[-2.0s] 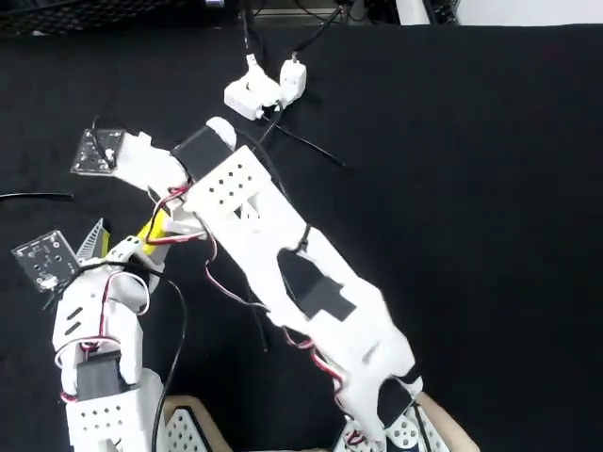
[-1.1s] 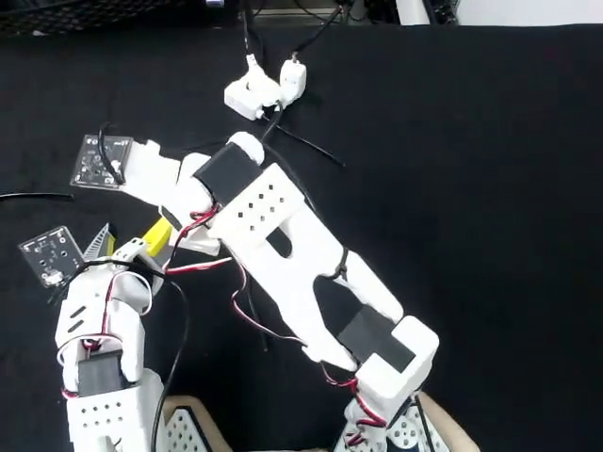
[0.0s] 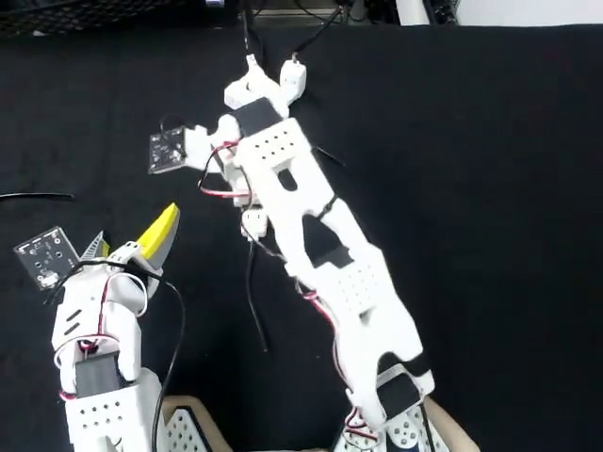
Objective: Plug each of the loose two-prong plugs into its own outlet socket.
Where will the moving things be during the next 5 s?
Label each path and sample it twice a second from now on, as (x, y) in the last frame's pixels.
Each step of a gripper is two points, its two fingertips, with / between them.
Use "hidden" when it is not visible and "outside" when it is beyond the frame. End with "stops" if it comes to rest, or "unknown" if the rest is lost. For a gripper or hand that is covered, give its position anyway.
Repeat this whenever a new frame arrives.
right gripper: (253, 207)/(264, 206) (251, 200)/(262, 201) (253, 203)/(264, 204) (220, 231)/(231, 232) (219, 234)/(230, 235) (219, 237)/(230, 238) (223, 234)/(235, 236) (236, 222)/(247, 225) (248, 211)/(259, 215) (253, 206)/(265, 209) (252, 205)/(263, 205)

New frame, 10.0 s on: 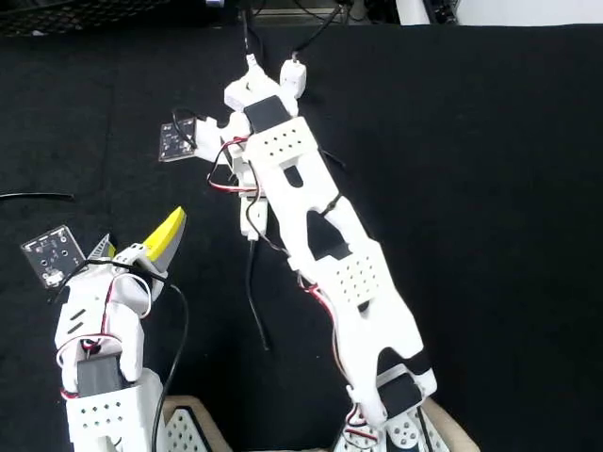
white outlet socket with black cord: (254, 217) (254, 217) (255, 218) (269, 225) stops
white two-prong plug with black cord: hidden hidden hidden (286, 208) (296, 214) stops
left gripper: (181, 206)/(109, 233) (181, 206)/(109, 233) (181, 206)/(109, 233) (181, 206)/(109, 233) (181, 206)/(109, 233) (179, 194)/(103, 216) (163, 136)/(77, 161) (202, 150)/(130, 158) (242, 186)/(175, 195) (247, 200)/(182, 205) (256, 211)/(191, 214)
right gripper: (252, 202)/(263, 202) (248, 204)/(260, 204) (253, 202)/(265, 202) (285, 205)/(296, 207) (298, 207)/(308, 214) (303, 206)/(316, 216) (309, 206)/(324, 218) (308, 211)/(325, 215) (307, 215)/(324, 211) (306, 214)/(322, 211) (303, 214)/(318, 211)

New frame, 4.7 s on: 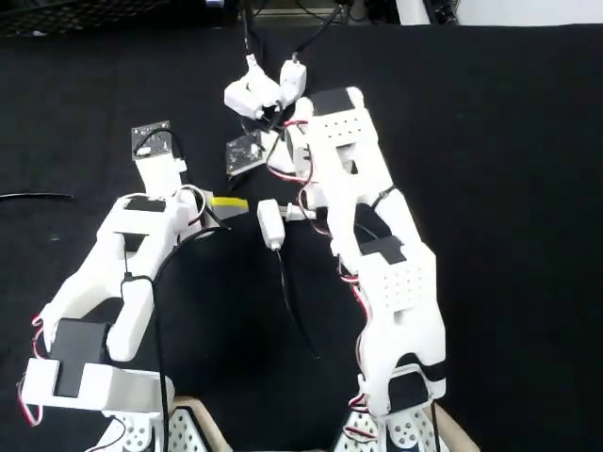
white outlet socket with black cord: (270, 224) (274, 224) (276, 224) (276, 224) (273, 232) (269, 236) (269, 236) (269, 235) (269, 233) (271, 231) (271, 228)
left gripper: (248, 204)/(182, 208) (262, 215)/(197, 218) (270, 221)/(205, 223) (270, 221)/(205, 223) (266, 224)/(201, 224) (262, 229)/(198, 227) (261, 229)/(198, 228) (260, 227)/(197, 227) (261, 224)/(197, 226) (262, 220)/(198, 225) (262, 215)/(199, 224)
right gripper: (305, 214)/(320, 212) (302, 214)/(316, 211) (301, 214)/(313, 209) (301, 214)/(312, 208) (296, 219)/(307, 213) (292, 222)/(303, 216) (291, 220)/(302, 215) (290, 216)/(302, 213) (291, 213)/(302, 211) (293, 210)/(304, 210) (293, 204)/(304, 207)

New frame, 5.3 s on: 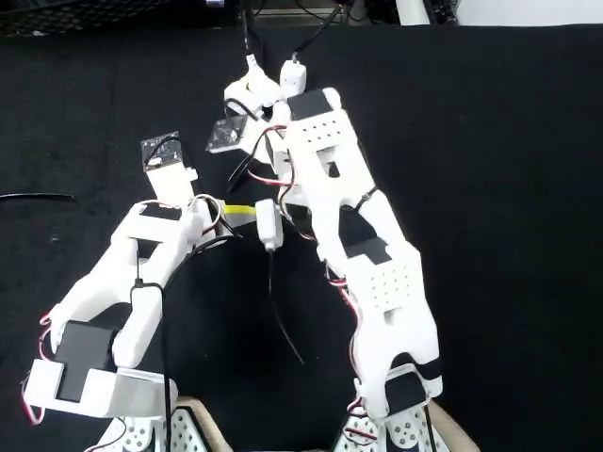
white outlet socket with black cord: (269, 224) (267, 227) (267, 225) (267, 226) (279, 241) (285, 249) (276, 246) (271, 253) (268, 265) (264, 276) (258, 286)
white two-prong plug with black cord: (291, 199) (290, 201) (289, 199) (287, 199) (302, 219) (308, 231) (293, 226) (283, 232) (278, 246) (271, 258) (262, 268)
left gripper: (261, 211)/(198, 223) (260, 217)/(198, 229) (260, 221)/(199, 232) (261, 231)/(201, 237) (263, 234)/(201, 237) (264, 232)/(200, 234) (263, 231)/(199, 234) (254, 239)/(190, 241) (240, 254)/(175, 253) (216, 267)/(149, 266) (158, 274)/(93, 283)
right gripper: (290, 196)/(301, 201) (289, 198)/(300, 202) (288, 196)/(299, 200) (286, 195)/(298, 200) (300, 215)/(311, 219) (306, 227)/(317, 231) (291, 221)/(302, 226) (280, 228)/(292, 232) (274, 241)/(285, 245) (267, 254)/(278, 257) (257, 265)/(268, 267)

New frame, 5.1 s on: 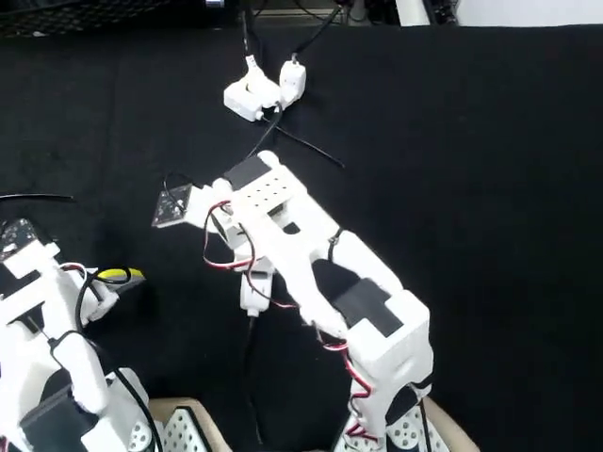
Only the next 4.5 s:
white outlet socket with black cord: (257, 289) (253, 302) (252, 295) (252, 295) (252, 295) (251, 296) (251, 298) (251, 300) (258, 239) (267, 162)
white two-prong plug with black cord: (260, 271) (249, 284) (250, 275) (250, 275) (250, 275) (249, 276) (249, 278) (249, 280) (257, 219) (266, 143)
left gripper: (145, 276)/(80, 287) (145, 276)/(80, 287) (144, 276)/(79, 287) (144, 276)/(79, 287) (145, 276)/(80, 287) (136, 277)/(73, 291) (125, 278)/(63, 297) (114, 279)/(54, 302) stops
right gripper: (254, 268)/(266, 269) (242, 282)/(254, 280) (225, 259)/(264, 245) (236, 235)/(282, 210) (243, 235)/(291, 229) (244, 246)/(283, 246) (244, 260)/(271, 263) (243, 274)/(259, 279) (251, 217)/(266, 222) (261, 143)/(278, 146)

